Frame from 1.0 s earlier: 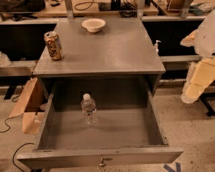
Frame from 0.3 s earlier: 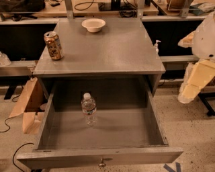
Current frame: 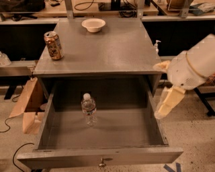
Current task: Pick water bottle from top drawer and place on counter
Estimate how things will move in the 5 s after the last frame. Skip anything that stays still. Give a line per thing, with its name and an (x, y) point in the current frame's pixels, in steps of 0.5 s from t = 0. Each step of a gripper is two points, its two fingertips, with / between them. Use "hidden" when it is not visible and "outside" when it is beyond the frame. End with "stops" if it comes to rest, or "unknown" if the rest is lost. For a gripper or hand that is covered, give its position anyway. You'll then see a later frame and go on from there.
clear plastic water bottle: (89, 110) (89, 110) (89, 110) (89, 110) (89, 110) (88, 111) (85, 113) (82, 112) (78, 105) (89, 80) (95, 53)
robot gripper with yellow fingers: (157, 116)/(154, 68) (131, 114)/(132, 68) (113, 109)/(118, 65) (105, 113)/(111, 72) (98, 117)/(104, 78) (90, 120)/(97, 86) (82, 120)/(87, 96) (74, 117)/(80, 101) (71, 107)/(78, 93) (80, 81)/(90, 67) (86, 53)/(98, 41)

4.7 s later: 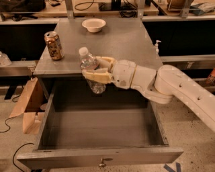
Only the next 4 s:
clear plastic water bottle: (92, 71) (97, 44) (102, 17) (104, 23) (108, 38) (109, 38) (110, 38) (111, 37) (112, 37)
robot gripper with yellow fingers: (83, 73)/(94, 58) (87, 43)/(100, 32) (92, 12)/(107, 5) (95, 18)/(110, 13) (101, 34)/(114, 30) (102, 36)/(114, 31) (100, 38)/(118, 31) (98, 40)/(123, 32) (96, 43)/(127, 32)

